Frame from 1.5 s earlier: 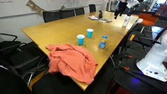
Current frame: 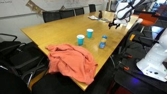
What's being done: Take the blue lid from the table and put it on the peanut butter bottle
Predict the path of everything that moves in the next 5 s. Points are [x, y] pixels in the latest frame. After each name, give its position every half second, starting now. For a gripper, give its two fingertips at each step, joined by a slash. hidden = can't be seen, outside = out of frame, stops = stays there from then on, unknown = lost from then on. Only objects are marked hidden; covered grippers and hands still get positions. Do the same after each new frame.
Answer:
blue lid: [105, 37] [105, 37] [105, 37] [105, 37] [105, 37] [105, 37] [105, 37] [104, 34] [105, 31] [106, 31] [107, 33]
gripper: [116, 29]/[110, 29] [114, 31]/[109, 31] [112, 33]/[107, 33] [110, 35]/[105, 34] [109, 36]/[103, 36] [108, 37]/[102, 36] [107, 37]/[102, 37] [106, 36]/[102, 35] [107, 31]/[103, 31] [108, 30]/[105, 30] [108, 32]/[106, 32]

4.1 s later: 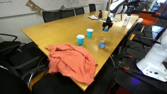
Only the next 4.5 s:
blue lid: [105, 30] [106, 31] [107, 33] [107, 35] [105, 37] [105, 38] [104, 39] stops
gripper: [107, 30]/[103, 30] [108, 30]/[105, 31] [108, 32]/[106, 32] [108, 35]/[106, 36] [106, 36]/[104, 37] [106, 38]/[103, 39] [105, 38]/[103, 40] [105, 38]/[103, 40] [105, 38]/[103, 40] [105, 31]/[103, 33]

